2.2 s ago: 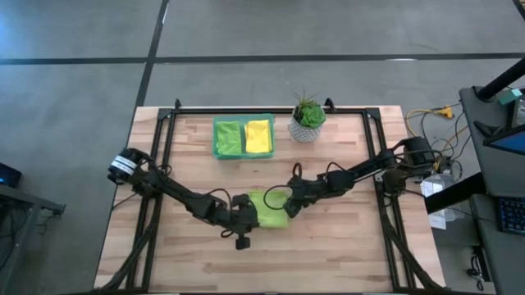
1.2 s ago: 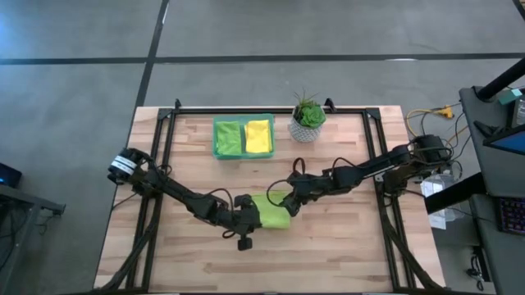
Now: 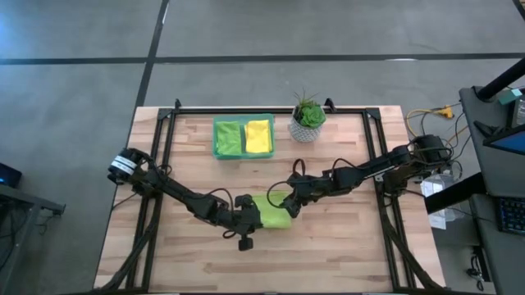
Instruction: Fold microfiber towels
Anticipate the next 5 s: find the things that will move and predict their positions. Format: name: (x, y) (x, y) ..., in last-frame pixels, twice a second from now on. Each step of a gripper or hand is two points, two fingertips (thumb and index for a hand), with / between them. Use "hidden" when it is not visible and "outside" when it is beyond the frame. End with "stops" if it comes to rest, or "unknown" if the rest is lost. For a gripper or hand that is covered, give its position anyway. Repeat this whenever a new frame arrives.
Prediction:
robot's left gripper: (262, 226)/(262, 226) (262, 226)/(262, 226) (264, 225)/(264, 225) (265, 225)/(265, 225) (265, 225)/(265, 225) (267, 227)/(267, 227) (268, 227)/(268, 227) (271, 222)/(271, 222) (269, 212)/(269, 212) (268, 202)/(268, 202) (264, 199)/(264, 199)
robot's right gripper: (280, 205)/(283, 201) (280, 205)/(283, 201) (274, 208)/(277, 203) (275, 213)/(279, 208) (285, 202)/(289, 196) (296, 198)/(300, 193) (294, 207)/(297, 202) (295, 210)/(298, 204) (298, 220)/(301, 214) (295, 218)/(297, 212) (282, 209)/(284, 203)

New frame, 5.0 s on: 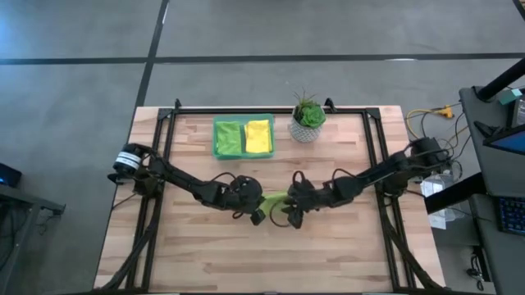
light green microfiber towel: (276, 204) (276, 204) (275, 204) (275, 204) (275, 204) (276, 203) (277, 203) (277, 204) (280, 208) (281, 211) (282, 212)
robot's left gripper: (264, 199)/(264, 199) (264, 200)/(264, 200) (264, 198)/(265, 201) (259, 193)/(265, 205) (254, 190)/(261, 201) (254, 190)/(261, 201) (252, 192)/(260, 201) (253, 192)/(261, 201) (256, 209)/(264, 217) (253, 201)/(262, 210) (264, 212)/(272, 221)
robot's right gripper: (283, 210)/(285, 204) (284, 205)/(287, 199) (284, 204)/(287, 198) (284, 202)/(287, 197) (286, 201)/(290, 195) (286, 200)/(289, 194) (286, 207)/(290, 204) (293, 211)/(298, 209) (300, 229)/(304, 226) (296, 218)/(302, 218) (286, 210)/(292, 211)

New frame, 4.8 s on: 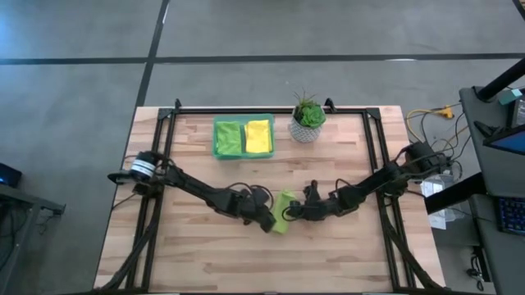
light green microfiber towel: (282, 212) (283, 212) (283, 212) (283, 213) (281, 212) (264, 192) (252, 161) (248, 141) (257, 136) stops
robot's left gripper: (262, 210)/(271, 219) (263, 213)/(272, 222) (253, 211)/(261, 218) (263, 222)/(267, 225) (262, 223)/(265, 225) (229, 195)/(232, 197) (225, 197)/(228, 199) (228, 204)/(231, 206) stops
robot's right gripper: (286, 212)/(292, 213) (285, 206)/(291, 207) (285, 204)/(291, 205) (283, 206)/(289, 206) (282, 207)/(282, 207) (266, 188)/(267, 188) (245, 136)/(245, 136) (250, 133)/(250, 133) (259, 134)/(259, 134) (258, 129)/(264, 126) (257, 125)/(260, 122)

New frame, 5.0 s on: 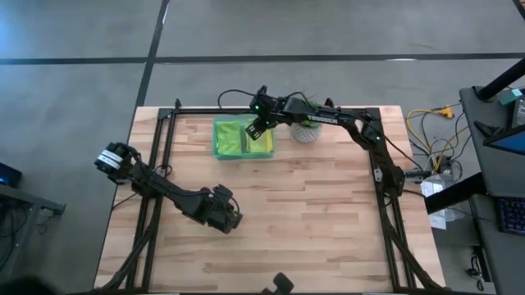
passer-by's right hand: outside (71, 182)/(74, 195) (100, 80)/(101, 90) (117, 8)/(119, 16) outside outside outside outside outside outside outside
robot's left gripper: (229, 204)/(232, 206) (229, 204)/(232, 206) (231, 200)/(234, 203) (245, 181)/(247, 185) (201, 121)/(203, 126) (185, 137)/(186, 141) (197, 151)/(198, 154) (201, 151)/(202, 153) stops
robot's right gripper: (257, 125)/(260, 122) (256, 119)/(256, 119) (255, 116)/(255, 116) (258, 153)/(258, 153) (323, 132)/(323, 132) (360, 133)/(360, 133) (352, 142)/(352, 142) (338, 161)/(338, 161) (331, 169)/(331, 169) stops

